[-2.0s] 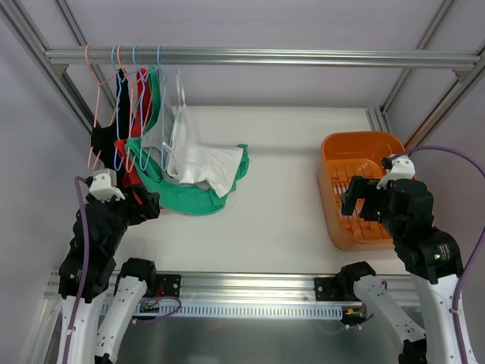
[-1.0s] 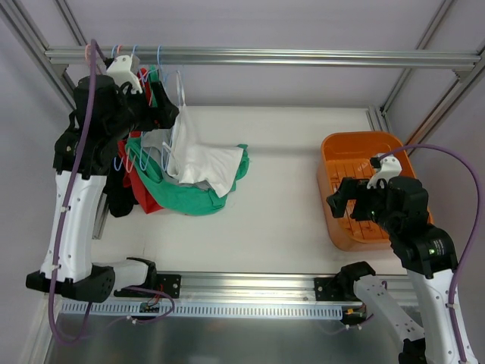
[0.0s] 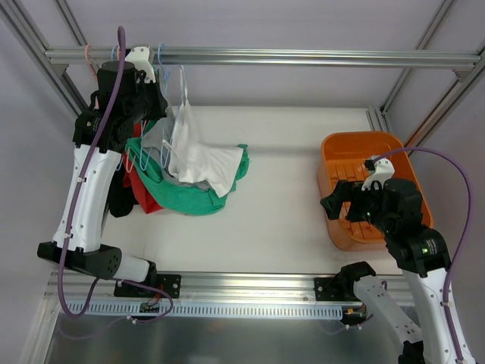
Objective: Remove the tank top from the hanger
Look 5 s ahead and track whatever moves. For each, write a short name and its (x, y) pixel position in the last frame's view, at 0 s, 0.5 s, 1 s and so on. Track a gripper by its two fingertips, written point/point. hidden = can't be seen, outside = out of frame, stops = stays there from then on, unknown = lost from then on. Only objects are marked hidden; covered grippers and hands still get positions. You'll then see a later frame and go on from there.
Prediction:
white tank top: (200, 155) (202, 156) (203, 156) (205, 154) (208, 158) (217, 181) (223, 198) (225, 211) (232, 207) (237, 201) (247, 211)
blue wire hanger: (170, 107) (174, 108) (178, 108) (177, 99) (182, 121) (199, 170) (204, 190) (204, 190) (206, 190) (211, 169) (253, 119)
robot's left gripper: (166, 102)/(167, 102) (170, 101)/(171, 101) (172, 101)/(172, 101) (171, 91)/(171, 91) (170, 115)/(171, 115) (187, 170)/(187, 170) (188, 195)/(188, 196) (188, 192)/(188, 192) (189, 192)/(190, 192) (185, 181)/(185, 182) (229, 124)/(229, 124)
robot's right gripper: (322, 200)/(349, 198) (323, 200)/(350, 198) (324, 200)/(351, 198) (324, 201)/(352, 198) (319, 199)/(344, 195) (278, 188)/(293, 177) (247, 167)/(256, 160) (255, 160)/(256, 160) (269, 152)/(269, 152) (296, 141)/(296, 141) (311, 177)/(311, 177)

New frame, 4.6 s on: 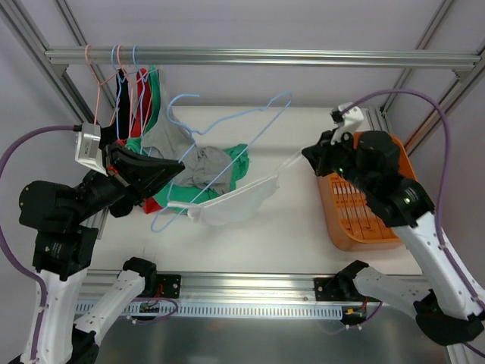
white tank top: (236, 202) (250, 214) (259, 223) (262, 222) (265, 221) (266, 221) (266, 221) (266, 221) (266, 221) (266, 223) (318, 166)
blue wire hanger: (215, 149) (268, 108) (296, 85) (263, 114) (230, 143) (221, 123) (223, 99) (221, 106) (217, 106) (218, 106) (222, 106)
robot's left gripper: (184, 162)/(184, 162) (249, 119)/(249, 120) (269, 110)/(269, 110) (226, 147)/(227, 147) (209, 175)/(209, 175) (208, 109)/(209, 109) (219, 99)/(219, 99) (214, 106)/(223, 106) (162, 153)/(192, 152) (167, 179)/(196, 183) (152, 186)/(181, 189)
robot's right gripper: (304, 149)/(304, 149) (307, 185)/(307, 185) (290, 209)/(290, 209) (268, 216)/(283, 208) (283, 206)/(308, 197) (290, 205)/(317, 197) (292, 205)/(319, 197) (278, 209)/(302, 199) (255, 224)/(276, 212) (258, 218)/(258, 218) (313, 159)/(313, 159)

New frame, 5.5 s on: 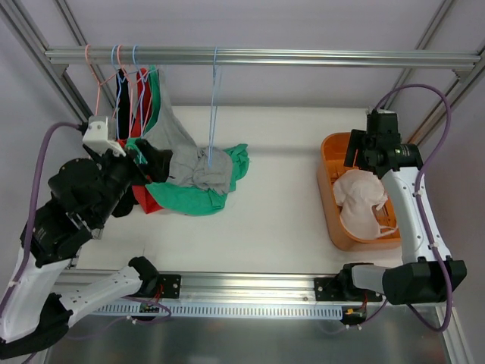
gray tank top: (184, 152) (184, 152) (185, 152) (187, 151) (188, 152) (191, 178) (196, 208) (196, 212) (207, 210) (240, 195) (262, 195)
blue wire hanger: (148, 109) (148, 109) (150, 109) (152, 106) (154, 115) (165, 174) (183, 235) (184, 233) (188, 224) (198, 195) (223, 166)
robot's left gripper: (139, 150)/(172, 151) (128, 105)/(166, 103) (142, 102)/(154, 101) (151, 101)/(152, 101) (154, 101)/(154, 101) (165, 177)/(166, 177) (184, 240)/(184, 240) (186, 234)/(186, 234) (188, 232)/(188, 232) (186, 190)/(187, 190) (245, 193)/(245, 193)
robot's right gripper: (353, 162)/(378, 166) (339, 163)/(364, 166) (325, 168)/(348, 170) (321, 167)/(343, 167) (310, 165)/(329, 162) (268, 189)/(280, 176) (217, 219)/(229, 208) (218, 209)/(224, 206) (240, 198)/(241, 198) (302, 142)/(302, 142) (361, 132)/(361, 132)

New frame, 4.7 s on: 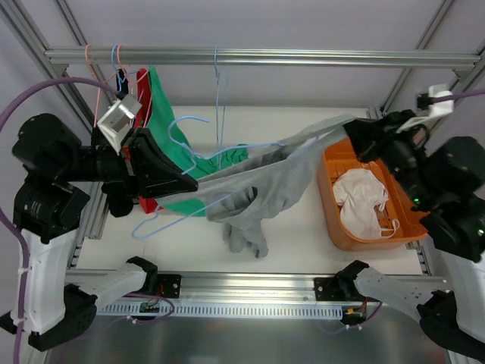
gray tank top: (262, 184) (262, 206) (260, 225) (257, 235) (256, 239) (255, 240) (255, 240) (255, 240) (255, 240) (255, 241) (257, 232)
blue wire hanger: (205, 174) (240, 157) (263, 128) (246, 113) (199, 150) (187, 150) (205, 99) (210, 104) stops
robot's left gripper: (199, 184)/(199, 184) (246, 184)/(246, 184) (262, 154)/(262, 155) (198, 125)/(198, 125) (152, 161)/(152, 161) (193, 136)/(193, 136) (208, 91)/(208, 91) (217, 102)/(217, 102) (190, 103)/(221, 104) (130, 151)/(164, 147) (130, 180)/(162, 178)
robot's right gripper: (346, 118)/(346, 118) (347, 152)/(347, 152) (290, 180)/(291, 180) (271, 219)/(272, 219) (256, 235)/(277, 223) (259, 229)/(281, 217) (265, 226)/(288, 215) (266, 226)/(289, 214) (256, 231)/(278, 218) (243, 249)/(263, 233) (253, 234)/(255, 232)

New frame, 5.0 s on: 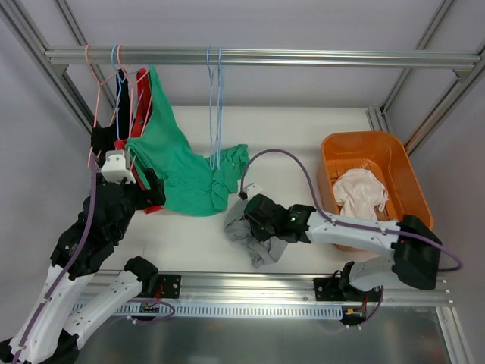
gray tank top: (258, 231) (318, 166) (348, 185) (361, 193) stops
green tank top: (184, 165) (184, 165) (184, 165) (184, 165) (183, 165) (183, 165) (184, 165) (187, 165) (191, 166) (194, 169) (199, 188)
pink wire hanger: (136, 111) (136, 111) (136, 111) (136, 111) (134, 110) (134, 110) (136, 109) (142, 110) (150, 114) (157, 125) (179, 200)
robot's left gripper: (130, 182)/(162, 180) (125, 186)/(157, 183) (128, 178)/(160, 176) (125, 125)/(161, 121) (133, 105)/(148, 105) (136, 106)/(153, 105) (128, 104)/(148, 103) (143, 106)/(144, 106) (152, 102)/(152, 102) (158, 122)/(158, 122) (180, 203)/(180, 203)
robot's right gripper: (254, 231)/(256, 230) (318, 168)/(322, 167) (352, 170)/(375, 176) (335, 160)/(363, 165) (315, 174)/(339, 174) (308, 173)/(331, 171) (301, 174)/(324, 172) (300, 175)/(323, 172) (299, 175)/(322, 172) (297, 174)/(318, 169) (280, 200)/(292, 190)

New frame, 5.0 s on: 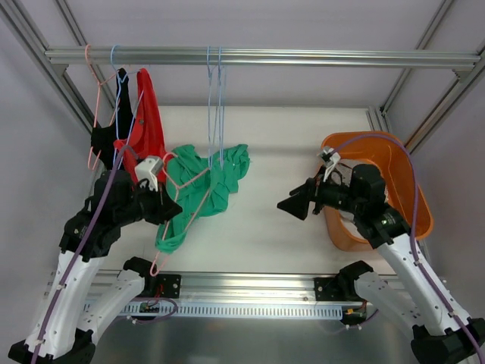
green tank top: (199, 190) (202, 199) (203, 199) (208, 202) (225, 197) (271, 209) (267, 216) stops
pink wire hanger: (180, 206) (194, 235) (195, 236) (196, 235) (215, 188) (329, 125) (180, 93) (179, 154) (182, 124) (197, 110) (200, 105)
robot's left gripper: (182, 208)/(182, 208) (195, 241)/(195, 242) (197, 242)/(197, 243) (197, 242)/(197, 243) (202, 209)/(202, 209) (314, 148)/(314, 149) (201, 115)/(201, 115) (181, 168)/(182, 168) (191, 130)/(191, 130) (210, 103)/(211, 103) (209, 104)/(210, 104)
robot's right gripper: (278, 204)/(290, 193) (245, 228)/(257, 217) (229, 202)/(233, 198) (252, 186)/(252, 186) (311, 157)/(311, 157) (342, 169)/(342, 169) (282, 201)/(284, 201) (270, 197)/(295, 188) stops

